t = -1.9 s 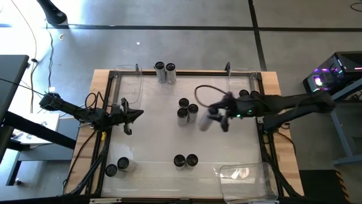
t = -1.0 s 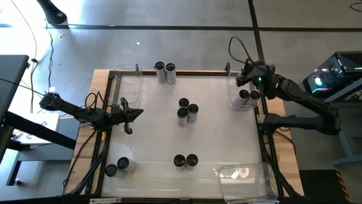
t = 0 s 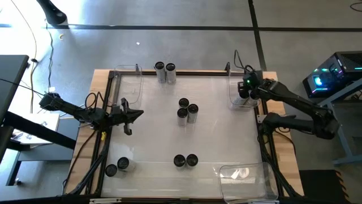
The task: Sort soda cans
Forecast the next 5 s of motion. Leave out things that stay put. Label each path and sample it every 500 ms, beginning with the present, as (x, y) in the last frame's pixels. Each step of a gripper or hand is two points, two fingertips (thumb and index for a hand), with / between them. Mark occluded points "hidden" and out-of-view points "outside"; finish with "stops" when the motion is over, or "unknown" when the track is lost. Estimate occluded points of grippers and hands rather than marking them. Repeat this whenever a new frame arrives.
robot's left gripper: (144, 112)/(144, 112) (144, 112)/(144, 112) (144, 112)/(144, 112) (144, 112)/(144, 112) (144, 112)/(144, 112) (143, 111)/(143, 111) (143, 110)/(143, 110) (140, 105)/(140, 105) (141, 105)/(141, 105) (146, 112)/(146, 112) (147, 112)/(147, 112)
robot's right gripper: (247, 82)/(256, 82) (244, 84)/(255, 83) (248, 84)/(259, 83) (241, 80)/(252, 78) (212, 98)/(218, 90) (195, 134)/(195, 121) (190, 105)/(194, 94) (185, 95)/(189, 86) (181, 97)/(186, 87) (195, 93)/(199, 82) (202, 103)/(204, 91)

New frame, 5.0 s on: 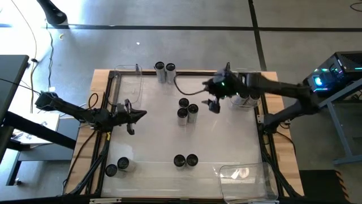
silver can with black top: (192, 113) (192, 113) (192, 113) (197, 115) (205, 117) (211, 124) (213, 128) stops
silver can with black top: (184, 107) (184, 107) (184, 107) (184, 107) (184, 107) (184, 107) (184, 107) (184, 107) (184, 107) (184, 107) (195, 95)
robot's right gripper: (202, 103)/(204, 91) (194, 109)/(196, 98) (192, 114)/(193, 102) (190, 116)/(191, 104) (201, 116)/(202, 108) (209, 126)/(211, 118) (206, 123)/(208, 108) (193, 108)/(189, 93) (188, 110)/(181, 98) (185, 110)/(179, 100) (193, 96)/(192, 87)

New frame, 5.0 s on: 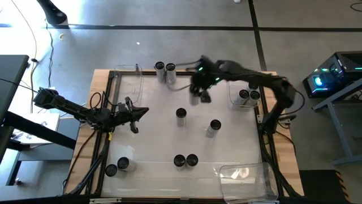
silver can with black top: (213, 129) (213, 129) (213, 129) (213, 129) (213, 129) (213, 129) (213, 129) (213, 129) (213, 129) (213, 128) (222, 133)
silver can with black top: (195, 95) (234, 75) (240, 83) (240, 88) stops
robot's right gripper: (193, 96)/(192, 87) (230, 73)/(236, 65) (237, 80)/(243, 75) (237, 85)/(243, 80) (237, 88)/(245, 82) (237, 77)/(246, 70) (218, 104)/(221, 94) (215, 130)/(213, 118) (213, 129)/(212, 116) (211, 132)/(210, 118) (213, 129)/(212, 120)

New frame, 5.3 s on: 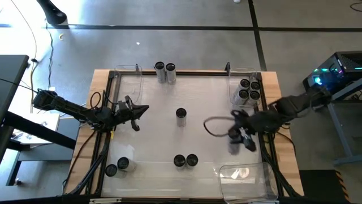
silver can with black top: (234, 141) (238, 171) (234, 171) (230, 171) stops
silver can with black top: (192, 162) (192, 162) (192, 162) (192, 162) (192, 162) (192, 162) (192, 161) (192, 161) (195, 158) (217, 147) (243, 150)
robot's left gripper: (149, 107)/(149, 107) (149, 106)/(149, 106) (150, 109)/(150, 109) (150, 110)/(150, 110) (150, 113)/(150, 113) stops
robot's right gripper: (230, 142)/(229, 133) (233, 173)/(232, 163) (227, 177)/(227, 166) (225, 179)/(226, 165) (221, 175)/(223, 158) (191, 165)/(193, 149) (187, 168)/(189, 152) (191, 166)/(192, 151) (192, 163)/(193, 153) (218, 149)/(221, 139) (246, 144)/(249, 135)

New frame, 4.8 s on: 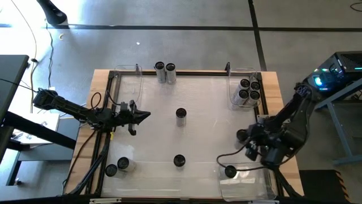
silver can with black top: (242, 139) (246, 166) (238, 184) (229, 187) (227, 186) (227, 187) (227, 188) (227, 188) hidden (227, 188) (227, 188)
human hand: outside outside outside outside outside outside outside outside outside (125, 188)/(122, 180) (130, 182)/(126, 174)
robot's left gripper: (151, 114)/(151, 114) (151, 114)/(151, 114) (151, 113)/(151, 113) (151, 110)/(151, 110) (151, 110)/(151, 110) (151, 110)/(151, 110) (151, 110)/(151, 110) (152, 106)/(152, 106) (159, 75)/(160, 78) (155, 60)/(159, 70) (156, 62)/(160, 73)
robot's right gripper: (240, 141)/(244, 132) (251, 165)/(253, 154) (239, 188)/(242, 178) (230, 191)/(233, 180) (227, 192)/(230, 181) (228, 194)/(232, 180) (236, 195)/(241, 180) (231, 179)/(235, 163) (204, 162)/(207, 148) (199, 149)/(203, 137) (197, 150)/(201, 138)

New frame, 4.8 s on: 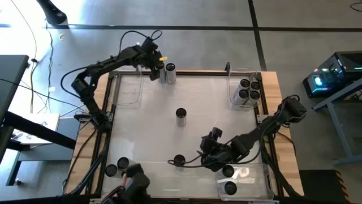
silver can with black top: (161, 72) (161, 72) (161, 72) (161, 72) (154, 75) (133, 81) (137, 98) (163, 119) (189, 141) (194, 145) (193, 146)
human hand: (130, 182)/(125, 174) (131, 181)/(127, 173) (134, 181)/(130, 173) (136, 181)/(134, 175) outside outside outside outside outside outside outside
robot's left gripper: (155, 61)/(159, 72) (157, 61)/(161, 72) (159, 59)/(163, 70) (161, 63)/(164, 74) (155, 67)/(158, 75) (127, 71)/(134, 79) (116, 77)/(124, 83) (162, 107)/(165, 117) (194, 130)/(193, 142) (201, 136)/(200, 148) (200, 137)/(199, 151)
robot's right gripper: (197, 150)/(201, 138) (196, 150)/(201, 138) (196, 150)/(201, 138) (196, 150)/(201, 138) (196, 150)/(201, 138) (196, 149)/(201, 136) (198, 149)/(203, 137) (215, 153)/(219, 138) (221, 154)/(225, 138) (219, 157)/(223, 143) (210, 154)/(213, 141)

